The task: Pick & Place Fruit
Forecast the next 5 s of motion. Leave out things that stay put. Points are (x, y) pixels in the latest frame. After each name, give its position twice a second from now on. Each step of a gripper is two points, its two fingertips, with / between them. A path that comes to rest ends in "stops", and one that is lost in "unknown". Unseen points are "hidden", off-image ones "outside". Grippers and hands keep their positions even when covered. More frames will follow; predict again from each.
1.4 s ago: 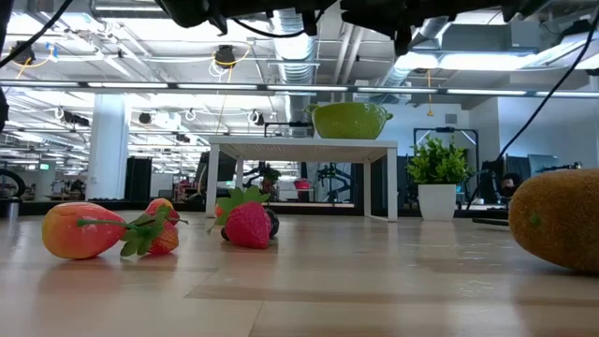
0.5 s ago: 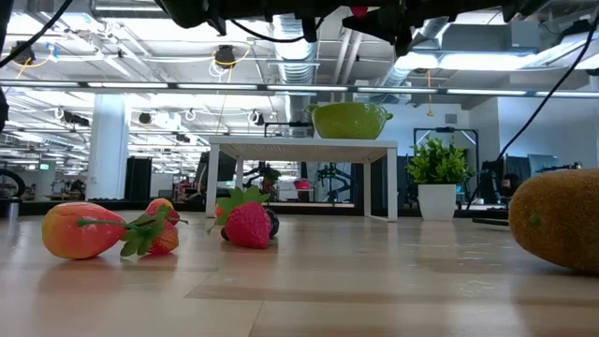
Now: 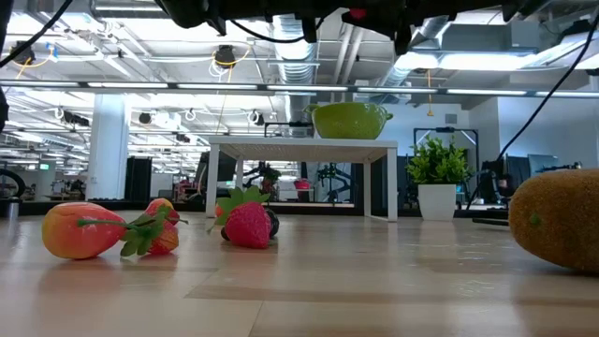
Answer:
red raspberry: (358, 11) (360, 40) (363, 69) (365, 86) hidden hidden hidden hidden hidden hidden hidden
small orange-red peach: (159, 213) (159, 213) (159, 213) (159, 213) (159, 213) (159, 213) (159, 213) (152, 213) (138, 213) stops
robot's left gripper: outside outside outside outside (308, 30)/(312, 12) (252, 103)/(248, 93) (184, 175)/(162, 174) (171, 219)/(149, 222) (168, 228)/(149, 231) (171, 226)/(158, 228) (261, 116)/(255, 112)
robot's right gripper: (340, 7)/(341, 18) (340, 7)/(341, 18) (340, 33)/(343, 41) (351, 102)/(357, 108) (349, 62)/(352, 71) (353, 30)/(353, 36) (352, 20)/(352, 26) (350, 23)/(351, 28) (350, 23)/(351, 29) (351, 20)/(352, 26) (348, 11)/(348, 18)

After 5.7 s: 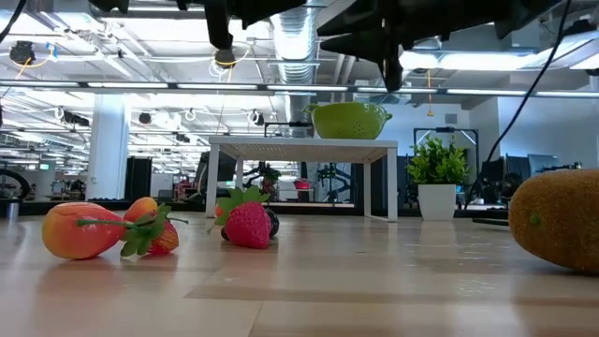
red raspberry: hidden hidden (324, 10) hidden (327, 10) (326, 12) (325, 13) (337, 46) (351, 89) hidden hidden
robot's left gripper: outside outside/(311, 8) (333, 5)/(334, 19) (335, 4)/(336, 17) (335, 6)/(335, 19) (335, 9)/(335, 22) (333, 6)/(334, 27) outside outside outside outside
robot's right gripper: (318, 37)/(320, 47) (312, 3)/(315, 34) outside/(315, 31) (313, 9)/(314, 22) (312, 2)/(314, 27) (313, 9)/(314, 23) (313, 7)/(314, 23) (320, 38)/(323, 49) (342, 90)/(347, 96) (347, 99)/(353, 105) (341, 72)/(349, 87)

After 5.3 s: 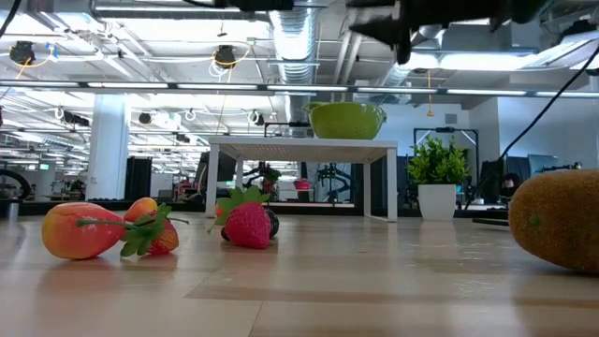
red cherry with stem: (157, 220) (157, 220) (157, 220) (157, 220) (159, 220) (161, 221) (197, 165) (255, 71) hidden hidden hidden
robot's left gripper: (280, 3)/(292, 7) (262, 69)/(247, 70) (197, 164)/(131, 167) (180, 223)/(114, 237) (190, 225)/(147, 235) (169, 237)/(133, 243) (164, 238)/(145, 241) (255, 114)/(245, 112) outside outside outside
robot's right gripper: (345, 8)/(347, 29) (338, 7)/(339, 25) (336, 6)/(337, 25) (336, 7)/(337, 25) (336, 7)/(337, 25) (336, 6)/(337, 25) (336, 6)/(337, 25) (336, 5)/(337, 23) outside/(337, 10) outside/(335, 2) outside/(332, 10)

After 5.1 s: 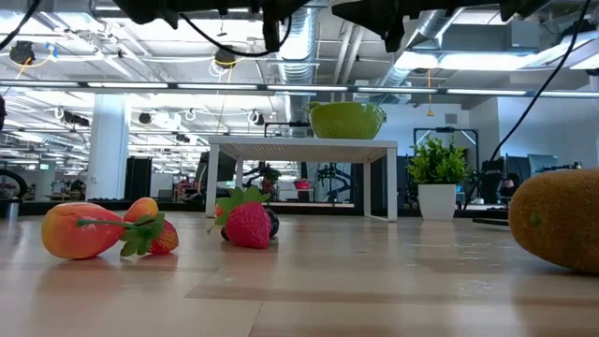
red cherry with stem: hidden hidden hidden hidden hidden hidden (345, 28) (350, 73) hidden hidden hidden
robot's left gripper: outside outside outside outside (340, 4)/outside (334, 28)/outside (341, 9)/outside stops
robot's right gripper: outside/(332, 13) outside/(331, 14) (331, 6)/(331, 7) (331, 9)/(331, 9) (338, 14)/(338, 14) outside (343, 57)/(343, 57) (351, 97)/(351, 97) (360, 107)/(360, 107) (358, 104)/(362, 108) (340, 16)/(342, 23)

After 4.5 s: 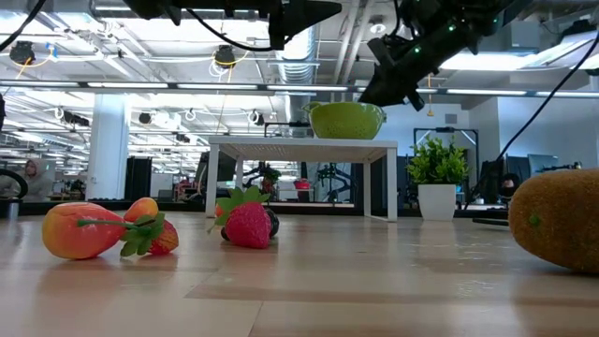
robot's left gripper: (341, 6)/outside (341, 6)/outside (332, 42)/(331, 12) (270, 112)/(275, 89) (216, 178)/(225, 171) (213, 225)/(218, 230) (222, 227)/(227, 230) (222, 231)/(222, 232) (246, 97)/(246, 97) outside outside
robot's right gripper: (358, 104)/(362, 108) (340, 16)/(342, 23) (361, 4)/(362, 6) (366, 17)/(366, 18) (361, 35)/(361, 35) (362, 31)/(362, 31) (362, 31)/(362, 31) (362, 31)/(362, 31) (357, 26)/(357, 26) (347, 23)/(347, 23) (331, 1)/(336, 15)

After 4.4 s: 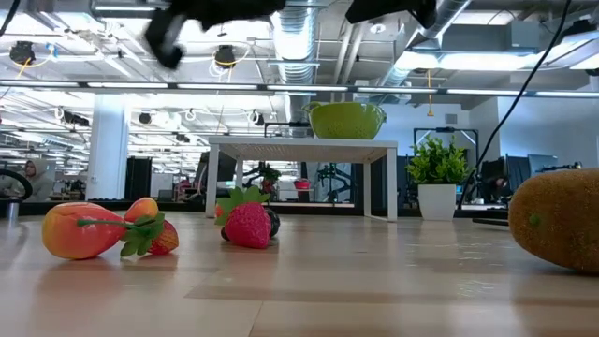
robot's left gripper: (275, 8)/(275, 8) outside outside outside outside outside outside outside outside/(307, 4) (295, 26)/(300, 42) (311, 14)/outside
robot's right gripper: (348, 22)/(348, 22) (337, 14)/(341, 21) outside/(327, 31) outside/(314, 23) outside/(313, 25) outside/(311, 21) outside/(310, 17) (305, 1)/(310, 16) outside/(308, 9) (324, 33)/(330, 44) (349, 95)/(355, 99)

